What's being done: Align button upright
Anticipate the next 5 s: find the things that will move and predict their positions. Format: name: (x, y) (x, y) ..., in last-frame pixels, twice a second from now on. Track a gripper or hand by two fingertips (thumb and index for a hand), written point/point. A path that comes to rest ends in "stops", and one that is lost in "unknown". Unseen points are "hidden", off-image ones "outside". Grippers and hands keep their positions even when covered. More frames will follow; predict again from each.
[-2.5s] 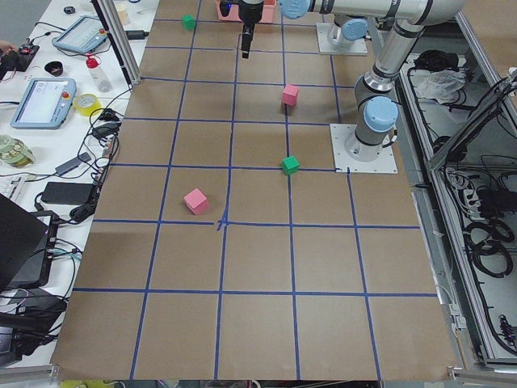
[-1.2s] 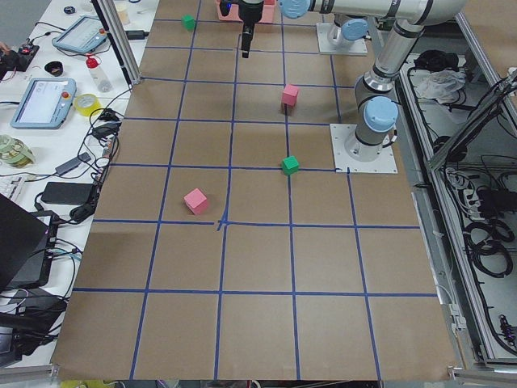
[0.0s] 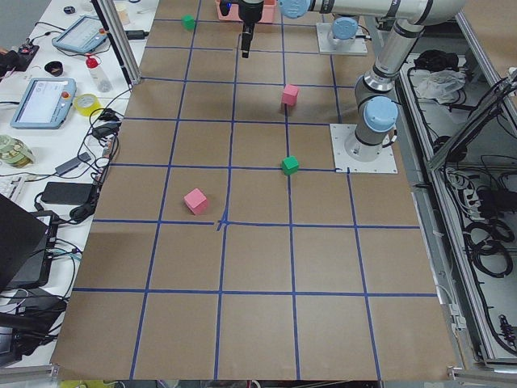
robot's right gripper: outside outside outside (241, 9)/outside (244, 8)/outside (245, 7)/outside (244, 12)/(248, 3) (245, 12)/(247, 7) outside outside outside

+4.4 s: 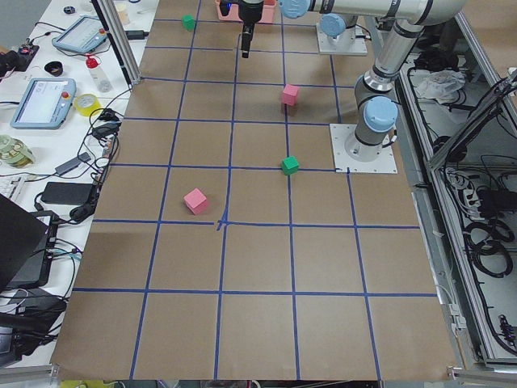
yellow and black push button: hidden hidden (217, 22) (216, 44) (213, 71) (214, 77) (214, 81) stops
robot's left gripper: (245, 59)/(248, 43) (246, 59)/(249, 43) (246, 59)/(249, 43) (246, 59)/(249, 43) (244, 60)/(247, 44) (237, 62)/(240, 46) (227, 62)/(231, 46) (227, 70)/(231, 56) (236, 85)/(238, 71) stops
robot's right gripper: outside outside (217, 25)/(218, 20) (216, 58)/(216, 53) (214, 76)/(213, 72) (213, 82)/(213, 78) (214, 80)/(213, 74) (218, 66)/(217, 56) (223, 23)/(221, 13) (231, 7)/outside (232, 6)/outside

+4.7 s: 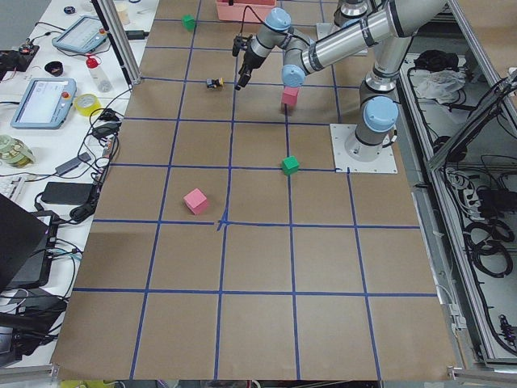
yellow and black push button: (214, 83) (214, 83) (214, 83) (214, 83) (214, 83) (214, 83) (214, 83) (214, 83) (218, 79) (224, 74) (230, 70)
robot's left gripper: (237, 90)/(240, 77) (237, 86)/(240, 72) (235, 87)/(236, 74) (230, 87)/(232, 73) (223, 88)/(225, 75) (219, 89)/(221, 77) (218, 89)/(219, 79) (217, 88)/(218, 82) (216, 81)/(217, 76) (219, 72)/(221, 66) (237, 71)/(237, 65)
robot's right gripper: (231, 6)/outside (232, 6)/outside (232, 5)/outside (238, 1)/outside outside outside outside outside outside outside outside

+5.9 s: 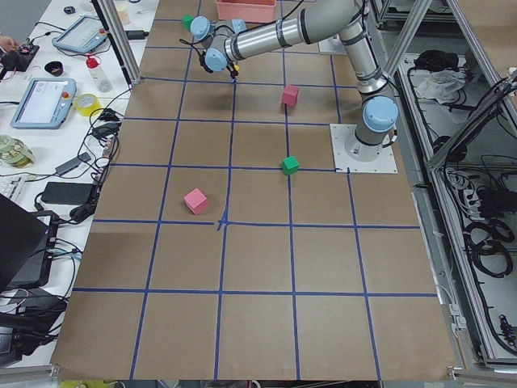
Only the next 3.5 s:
human hand: (8, 51)/(19, 48) (6, 52)/(14, 49) (3, 54)/(9, 51) (1, 55)/(4, 53) (1, 55)/(4, 53) (1, 55)/(4, 52) (4, 54)/(9, 51) (6, 52)/(15, 49)
robot's left gripper: (237, 75)/(233, 69) (239, 79)/(232, 69) (236, 78)/(229, 64) (237, 70)/(238, 55) (234, 60)/(240, 46) (231, 54)/(238, 41) (235, 57)/(240, 43) (248, 57)/(249, 42)

